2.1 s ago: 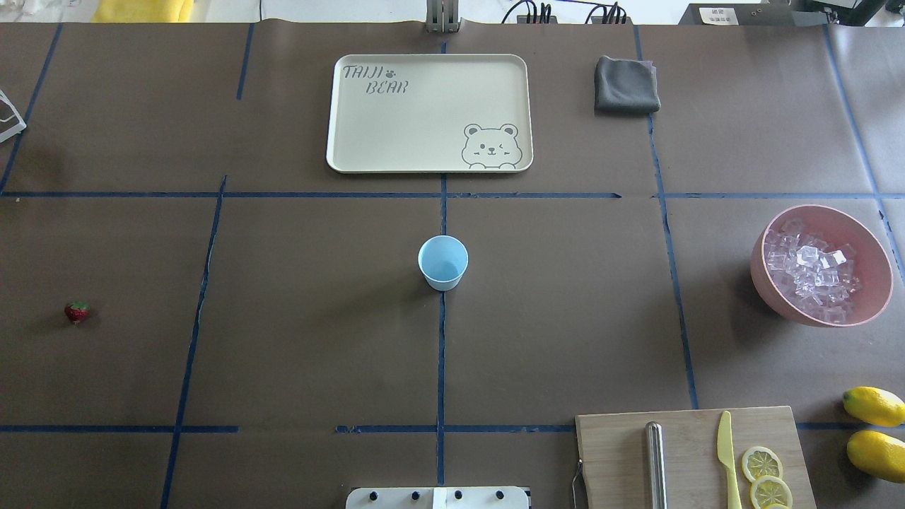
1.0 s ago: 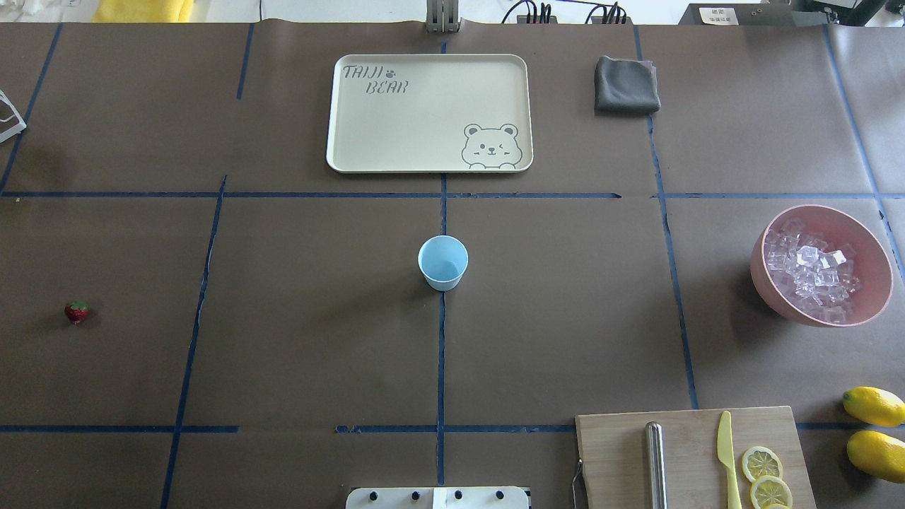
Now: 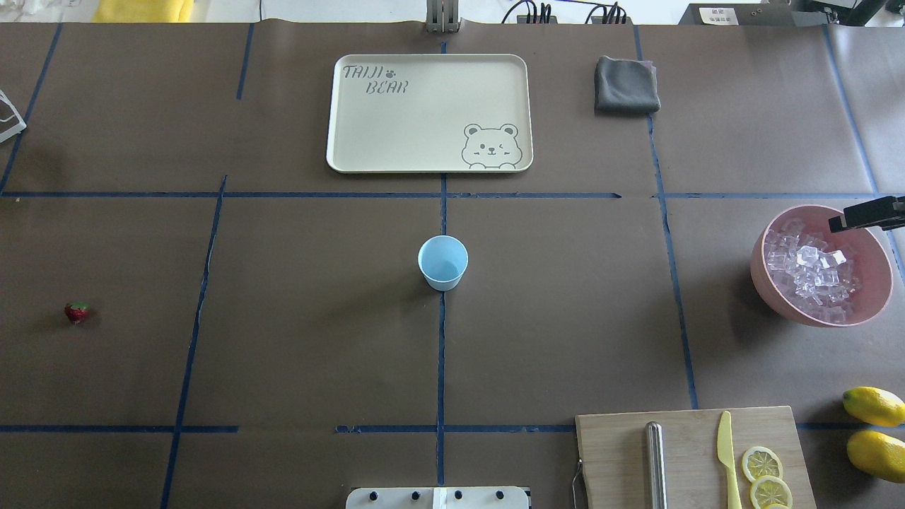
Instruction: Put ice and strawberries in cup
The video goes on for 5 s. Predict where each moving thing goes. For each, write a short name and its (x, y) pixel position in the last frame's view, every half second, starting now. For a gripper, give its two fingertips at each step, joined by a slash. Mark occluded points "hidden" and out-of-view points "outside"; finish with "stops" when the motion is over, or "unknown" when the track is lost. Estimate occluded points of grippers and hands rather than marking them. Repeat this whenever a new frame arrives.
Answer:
clear ice cube: (822, 280) (822, 280) (822, 280) (822, 280) (822, 280) (823, 279) (815, 271) (770, 239) (725, 207) hidden hidden
robot's right gripper: (831, 226)/(880, 224) (813, 250)/(862, 251) (805, 267)/(853, 265) (804, 278)/(849, 275) (803, 282)/(844, 278) (813, 281)/(828, 280) (819, 260)/(834, 259) (779, 223)/(794, 221) (630, 196)/(647, 194) (472, 208)/(491, 208) (416, 235)/(433, 236)

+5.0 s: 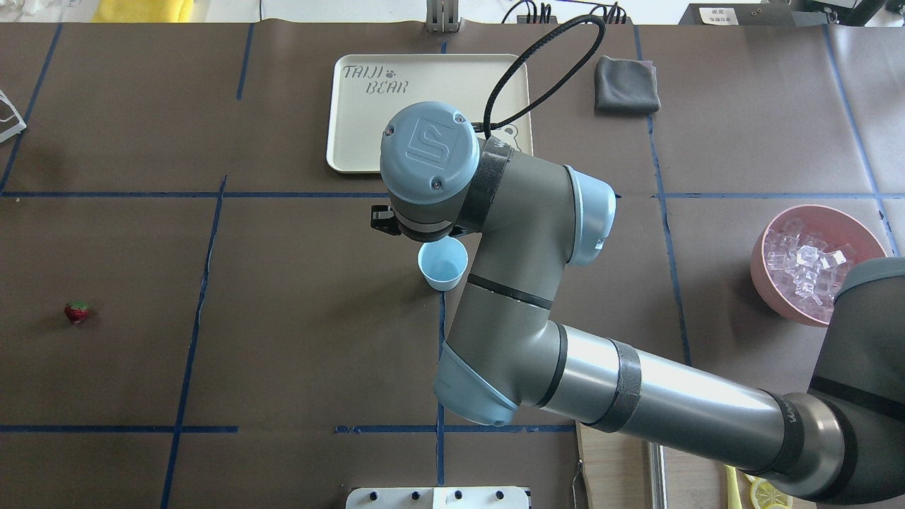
robot's right gripper: (416, 234)/(433, 235) (428, 252)/(445, 252) (426, 254)/(452, 254) (413, 231)/(472, 232) (511, 164)/(574, 159) (702, 137)/(762, 121) (818, 169)/(870, 150) (849, 200)/(898, 179) (846, 225)/(893, 202) (825, 248)/(867, 222) (824, 259)/(864, 234)

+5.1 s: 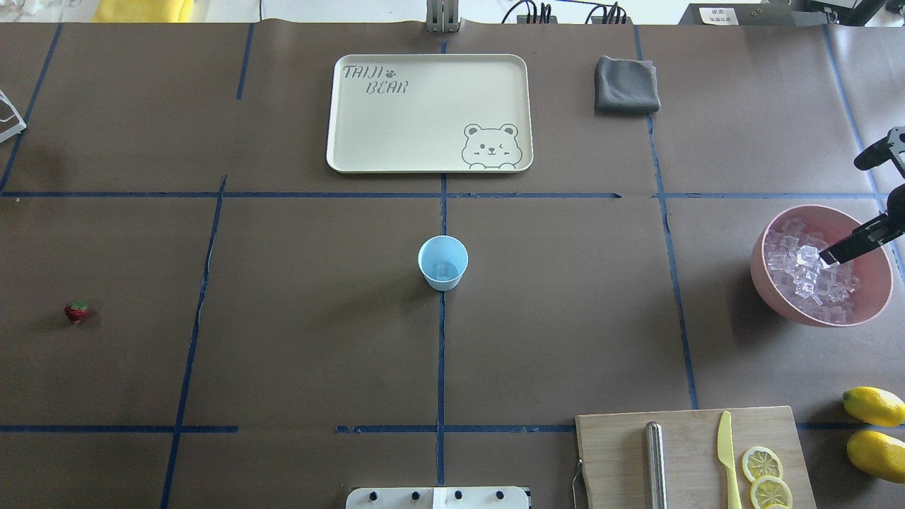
clear ice cube: (834, 260) (834, 260) (834, 260) (834, 260) (834, 259) (836, 250) (854, 221) (864, 191) (754, 182) (632, 196) (492, 233)
robot's right gripper: (823, 261)/(863, 237) (821, 270)/(858, 248) (820, 273)/(856, 251) (823, 270)/(846, 256) (826, 266)/(838, 259) (832, 250)/(844, 243) (861, 208)/(874, 201) (856, 191)/(870, 185) (755, 177)/(769, 173) (596, 201)/(612, 198) (479, 233)/(496, 232)

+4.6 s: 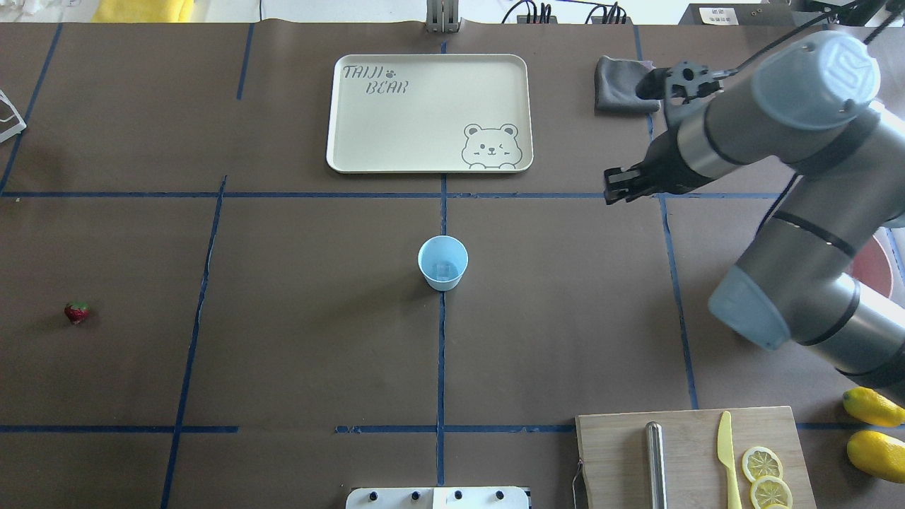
clear ice cube: (618, 199) (475, 238) hidden hidden hidden hidden (448, 270) stops
robot's right gripper: (578, 204)/(594, 202) (467, 237)/(484, 236) (433, 256)/(449, 256) (436, 259)/(453, 259) (428, 257)/(456, 256) (413, 255)/(470, 252) (433, 235)/(491, 231) (542, 206)/(600, 193) (681, 194)/(730, 170) (784, 215)/(827, 187) (814, 240)/(857, 214)

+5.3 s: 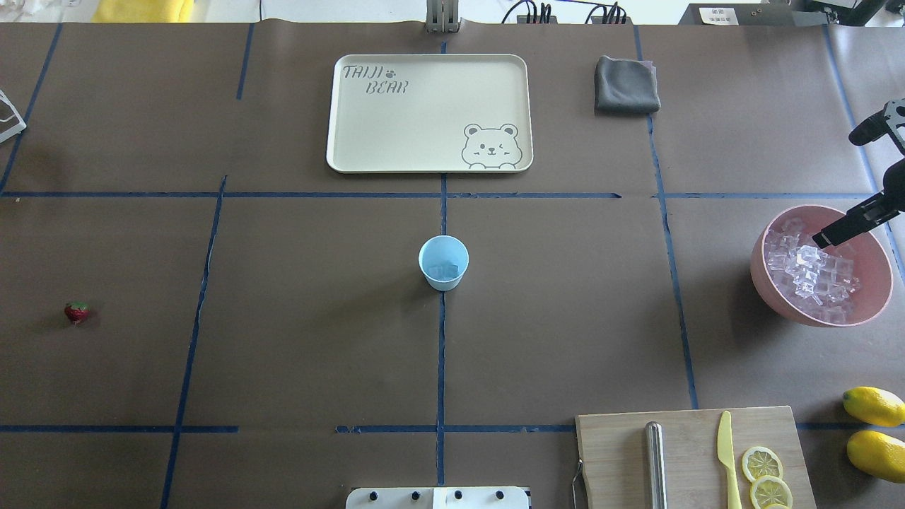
clear ice cube: (806, 256) (806, 256) (806, 256) (806, 256) (806, 256) (806, 256) (806, 256) (805, 259) (805, 259) (817, 230) (814, 195)
robot's right gripper: (816, 243)/(859, 218) (810, 244)/(854, 221) (791, 244)/(834, 223) (787, 250)/(830, 230) (786, 258)/(828, 238) (790, 265)/(831, 245) (787, 266)/(827, 246) (794, 262)/(815, 252) (797, 260)/(811, 253) (811, 232)/(826, 225) (803, 188)/(820, 182)

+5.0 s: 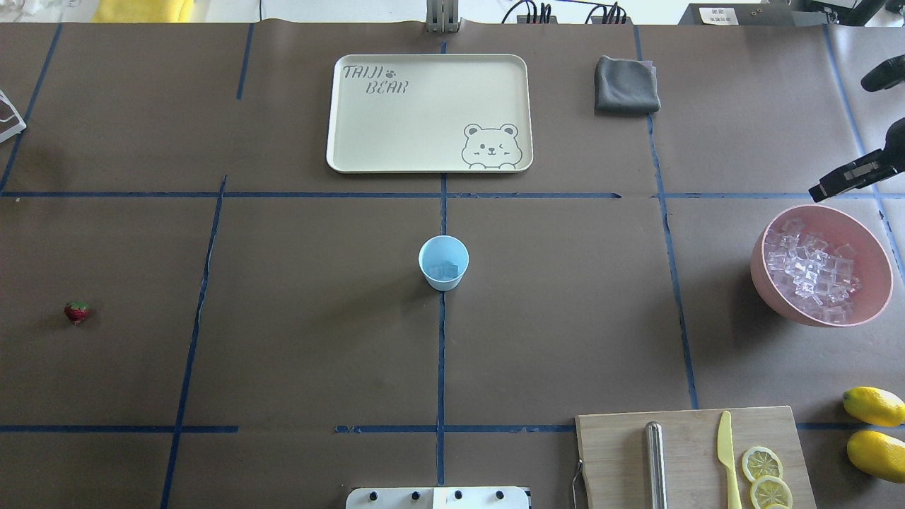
clear ice cube: (820, 195) (680, 191) (574, 214) (473, 241) (441, 253) (441, 260) (441, 266) stops
robot's right gripper: (805, 190)/(823, 184) (677, 183)/(696, 179) (513, 223)/(533, 221) (437, 240)/(457, 240) (433, 254)/(452, 254) (424, 256)/(463, 256) (419, 239)/(477, 240) (490, 164)/(549, 161) (656, 107)/(711, 94) (855, 117)/(902, 94) outside

